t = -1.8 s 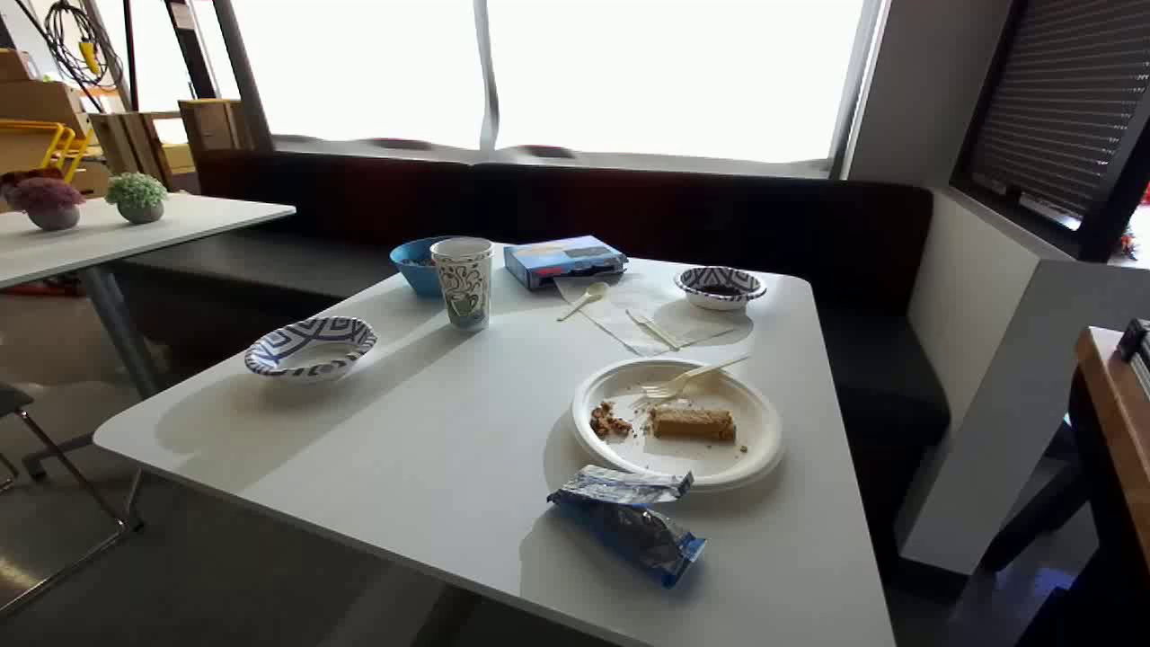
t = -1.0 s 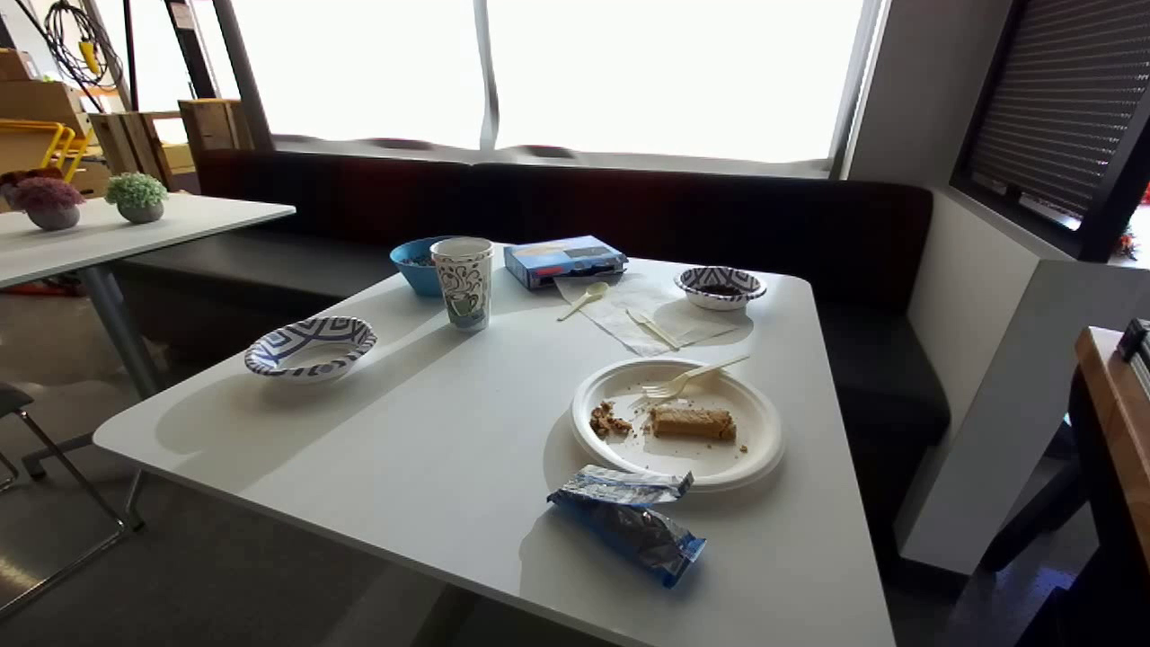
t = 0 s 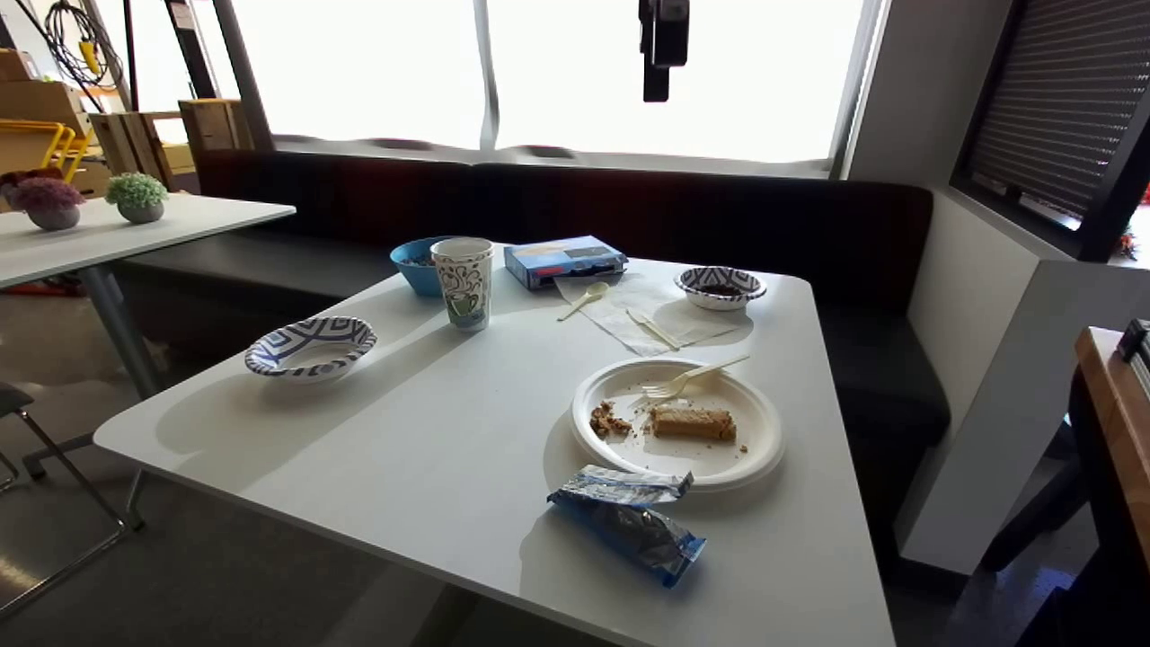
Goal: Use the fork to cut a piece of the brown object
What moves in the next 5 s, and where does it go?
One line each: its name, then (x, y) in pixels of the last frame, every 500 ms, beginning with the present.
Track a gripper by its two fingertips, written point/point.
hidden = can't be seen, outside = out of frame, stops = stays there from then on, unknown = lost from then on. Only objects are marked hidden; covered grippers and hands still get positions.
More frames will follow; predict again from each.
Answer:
gripper: (657, 102)/(673, 70) (647, 176)/(699, 157) (632, 197)/(687, 180) (633, 195)/(691, 174) (665, 242)/(734, 195) (672, 314)/(727, 259) (677, 329)/(711, 282) (684, 334)/(715, 294) (677, 345)/(707, 311) (670, 373)/(698, 352) (687, 384)/(716, 372)

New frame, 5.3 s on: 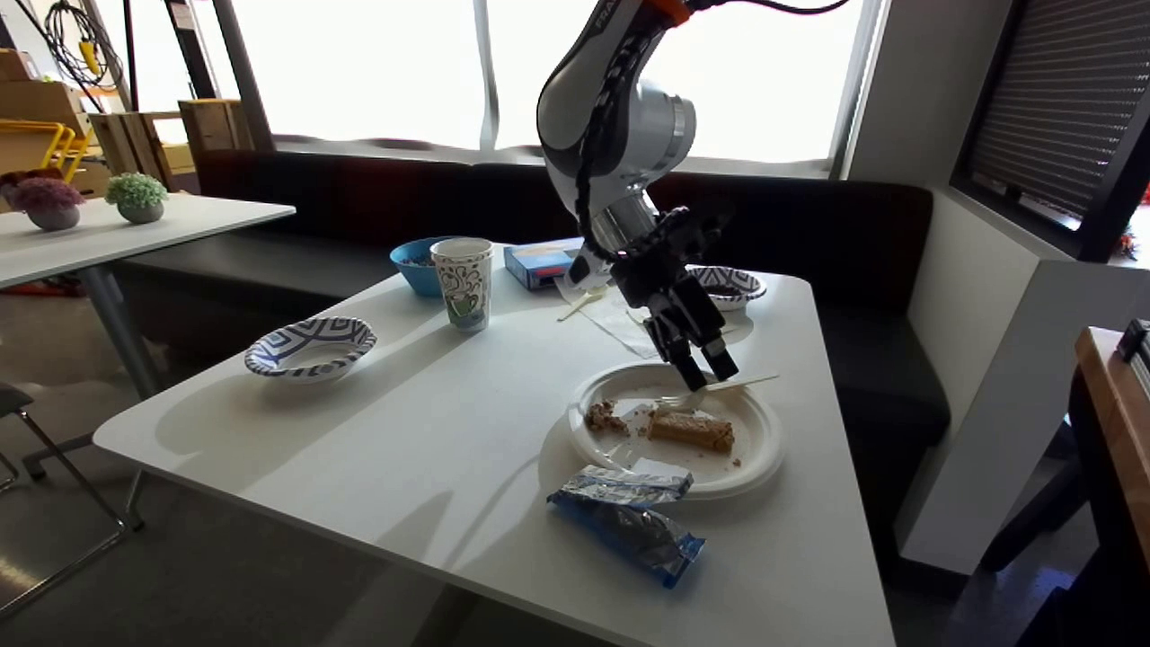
cream plastic fork: (710, 392) (715, 395) (715, 397) (717, 398) (720, 399) (722, 399) (725, 400) (728, 402) stops
gripper: (701, 387)/(730, 377) (719, 385)/(745, 377) (716, 385)/(740, 381) (724, 391)/(750, 387) (728, 398)/(754, 393) (731, 399)/(757, 393) (734, 402)/(759, 395) (737, 405)/(761, 398) (738, 406)/(760, 399) (741, 408)/(758, 403) (737, 411)/(753, 406)

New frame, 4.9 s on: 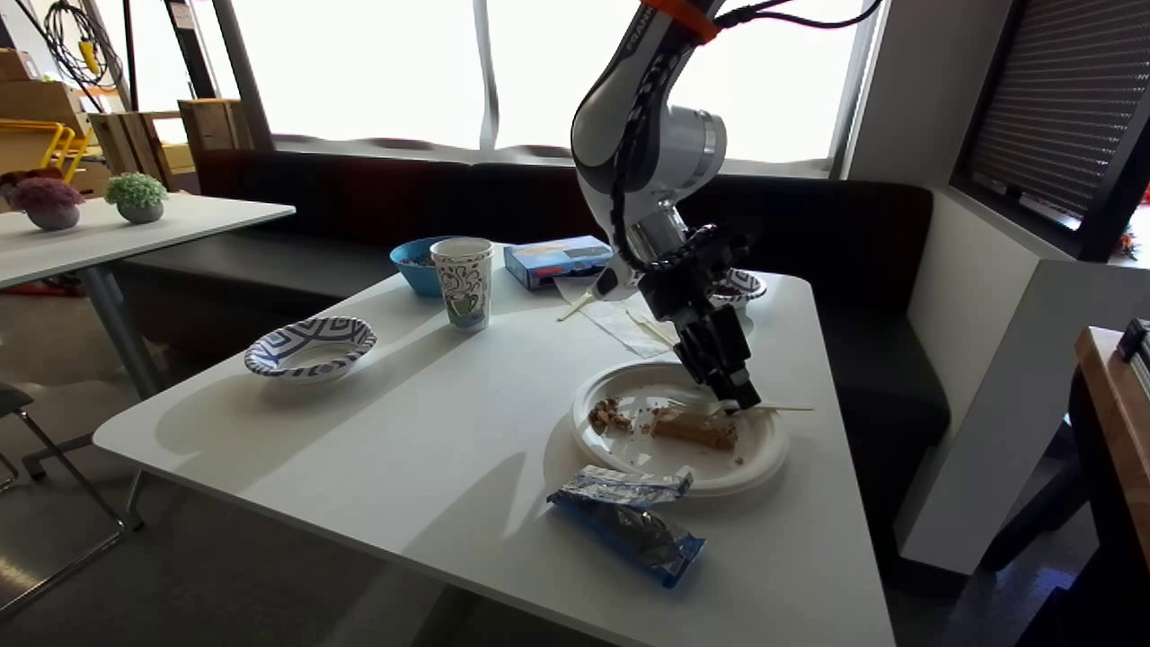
cream plastic fork: (733, 408) (730, 412) (728, 411) (725, 408) (723, 405) (715, 392) (713, 378) (719, 365) (696, 347) (673, 329) (654, 319)
gripper: (738, 410)/(754, 405) (734, 414)/(746, 410) (732, 416)/(741, 413) (735, 415)/(738, 413) (735, 410)/(737, 409) (726, 397)/(728, 397) (722, 380)/(724, 381) (736, 366)/(739, 368) (729, 347)/(732, 348) (692, 319)/(695, 322) (662, 311)/(666, 313)

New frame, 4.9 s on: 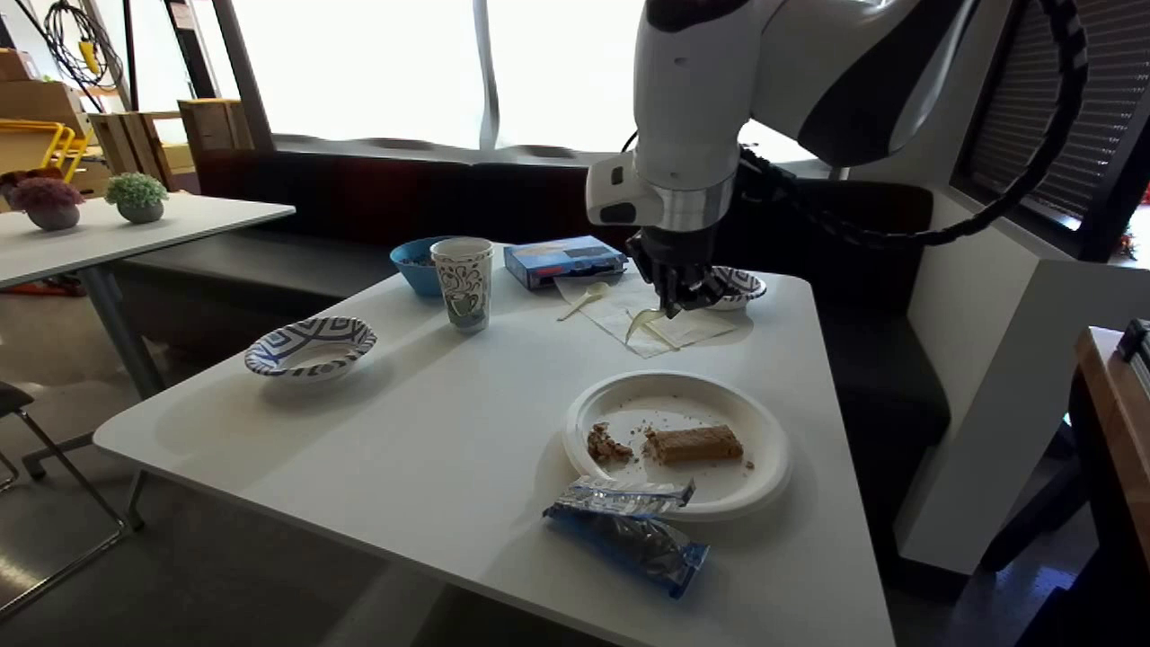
cream plastic fork: (656, 316) (649, 325) (666, 355) (675, 379) (693, 396) (711, 413) (721, 411) (727, 399) stops
gripper: (666, 310)/(670, 313) (655, 318)/(659, 320) (664, 353)/(669, 353) (667, 367)/(672, 368) (664, 379)/(669, 379) (698, 411)/(703, 410) (713, 411)/(718, 411) (727, 392)/(732, 392) (719, 378)/(724, 378) stops

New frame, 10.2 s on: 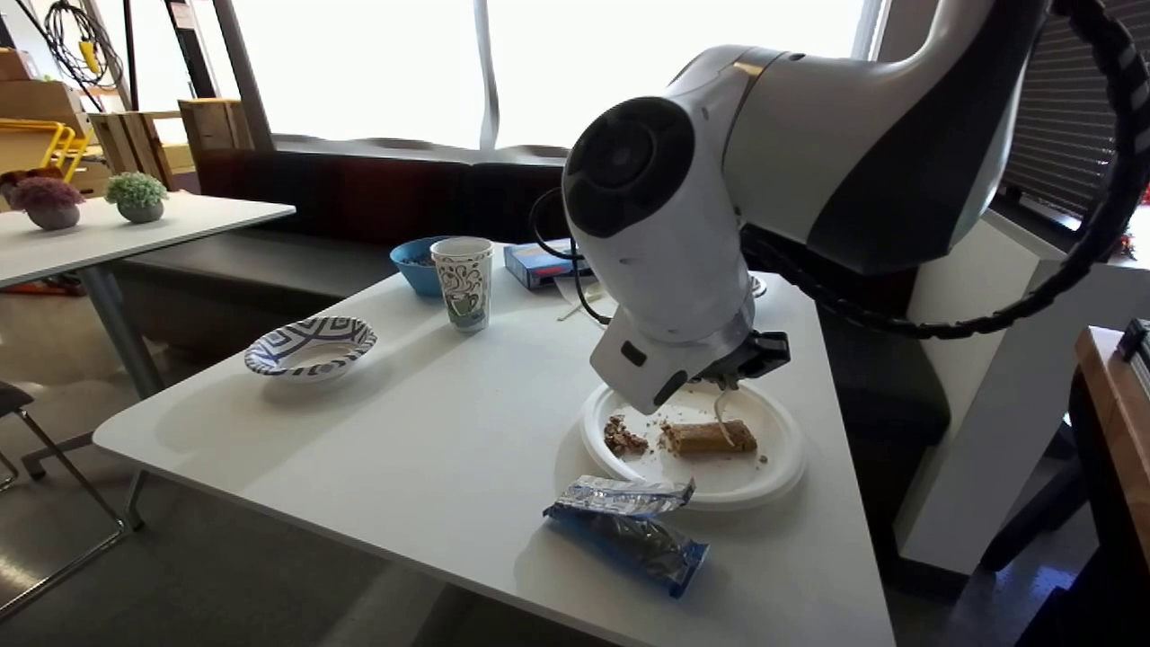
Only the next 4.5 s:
cream plastic fork: (722, 401) (721, 396) (718, 395) (716, 394) (712, 394) (700, 397) (694, 397) (691, 397) stops
white paper plate: (692, 439) (693, 430) (692, 429) (690, 428) (687, 428) (677, 430) (672, 430) stops
brown snack bar: (710, 437) (710, 430) (709, 429) (707, 428) (705, 428) (697, 430) (692, 431) stops
gripper: (721, 382)/(727, 381) (722, 372)/(727, 372) (719, 375)/(724, 375) (718, 370)/(723, 370) (715, 370)/(720, 370) (702, 372)/(707, 372) (696, 374)/(701, 373) (694, 372)/(699, 371) stops

